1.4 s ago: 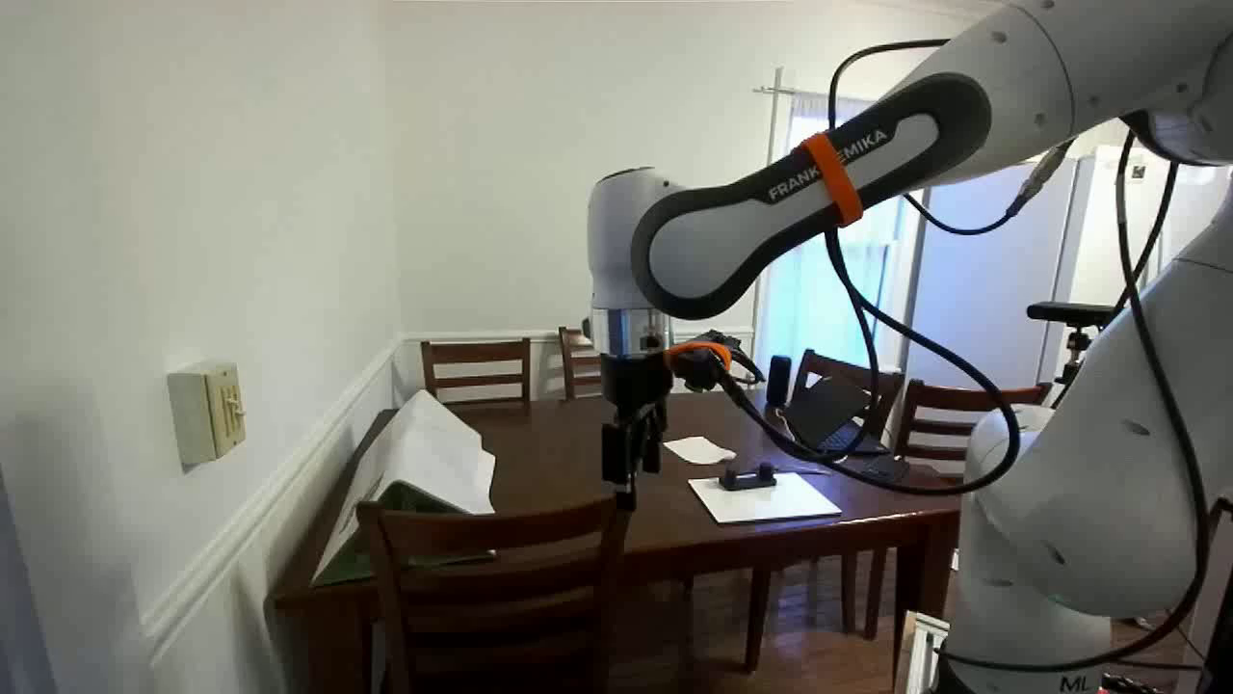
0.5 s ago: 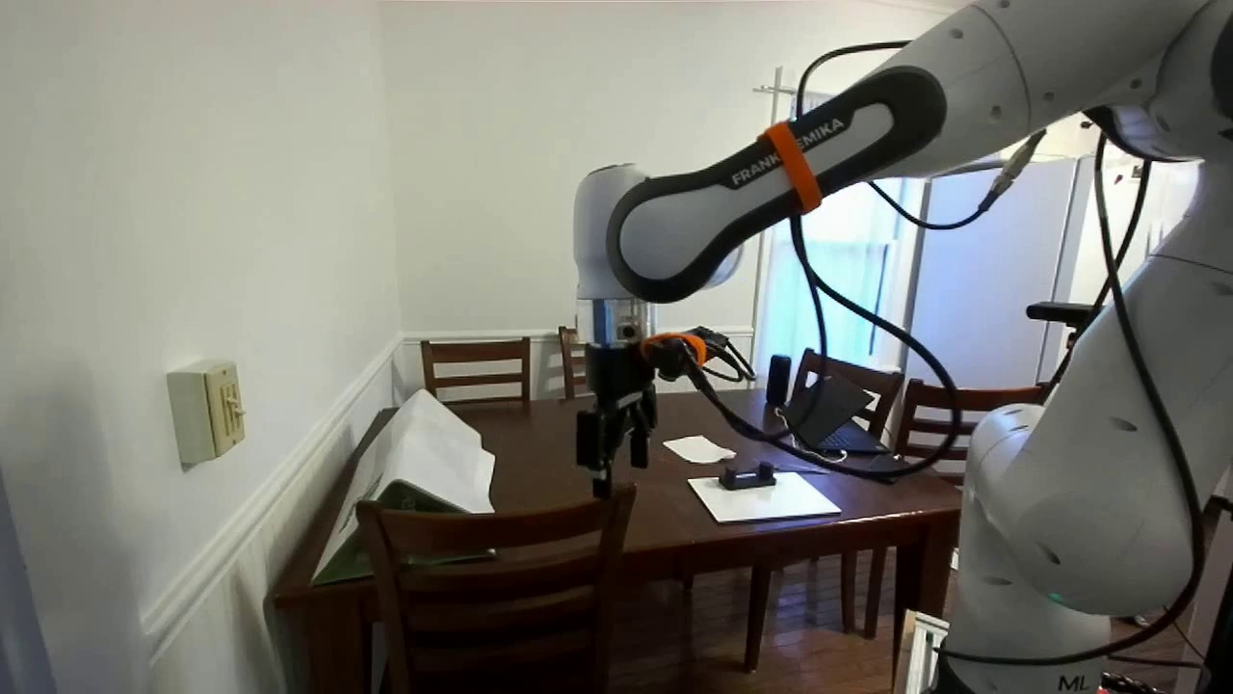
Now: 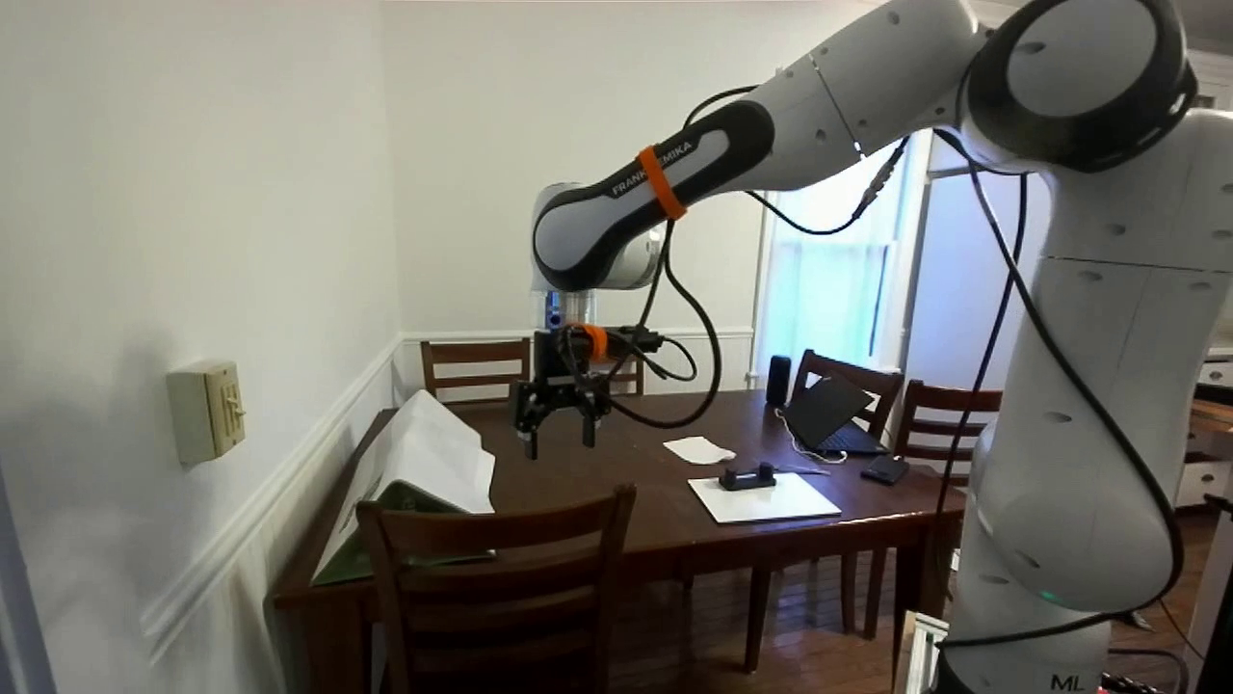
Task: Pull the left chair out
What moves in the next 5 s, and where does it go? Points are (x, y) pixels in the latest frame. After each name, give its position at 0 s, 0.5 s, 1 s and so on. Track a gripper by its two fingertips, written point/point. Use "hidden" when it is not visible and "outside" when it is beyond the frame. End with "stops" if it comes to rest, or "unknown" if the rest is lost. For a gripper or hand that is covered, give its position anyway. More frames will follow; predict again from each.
gripper: (588, 445)/(535, 457) (541, 463)/(510, 466) (529, 482)/(528, 482) (528, 496)/(528, 496) (528, 503)/(527, 503) (519, 519)/(519, 520) (518, 531)/(518, 531) (517, 539)/(516, 539) (515, 544)/(514, 544) (506, 564)/(506, 564) (485, 566)/(484, 566)

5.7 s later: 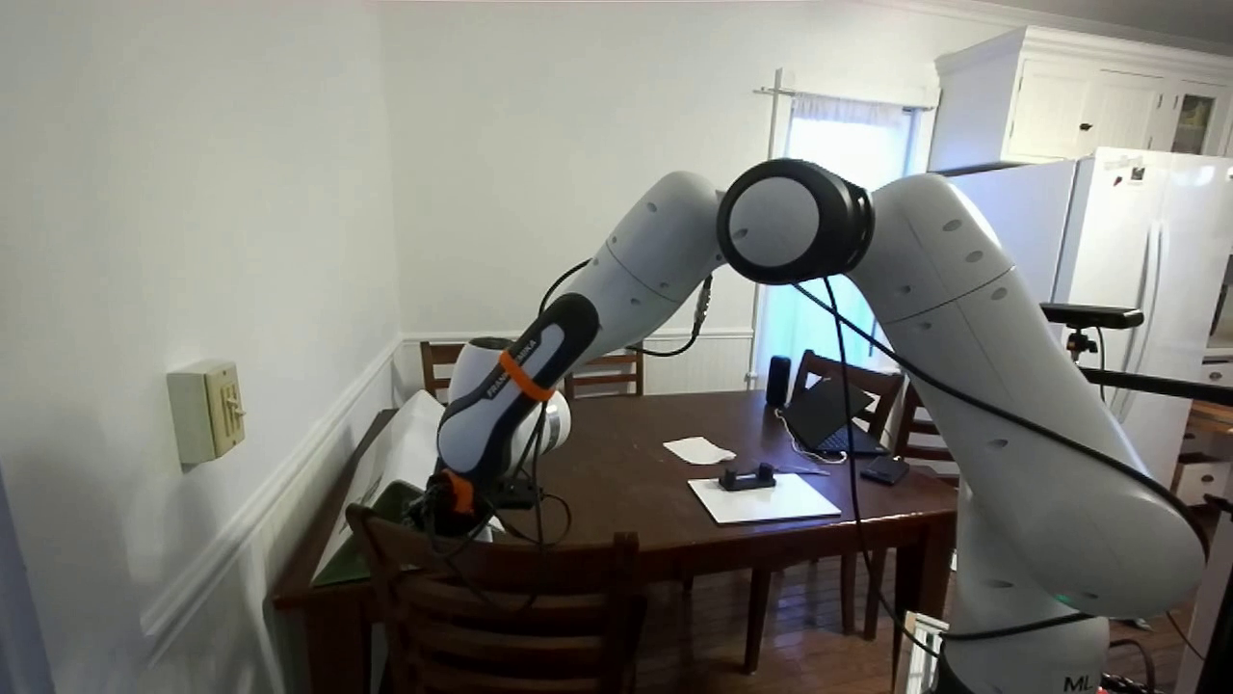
dark wooden ladder-back chair: (497, 621) (497, 621) (493, 628) (491, 632) (491, 632) (491, 632) (492, 637) (494, 645) (495, 650) (495, 656) (497, 664)
gripper: (440, 549)/(440, 549) (441, 551)/(440, 551) (438, 572)/(437, 573) (445, 585)/(445, 585) (456, 588)/(455, 588) (467, 601)/(466, 601) (478, 615)/(477, 615) (484, 640)/(483, 640) (485, 653)/(485, 653) (484, 666)/(483, 666) (483, 690)/(482, 690)

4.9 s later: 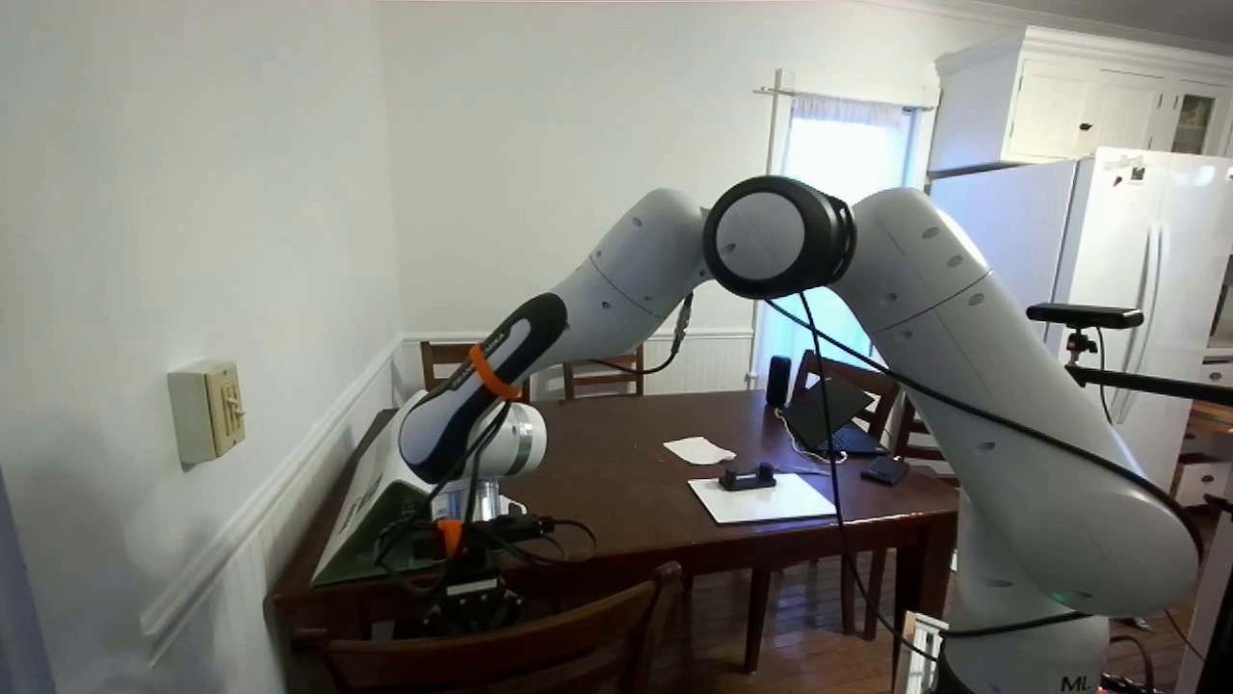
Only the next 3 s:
gripper: (483, 687)/(482, 687) outside outside outside (478, 631)/(474, 632) (488, 539)/(446, 546) (518, 458)/(450, 464)

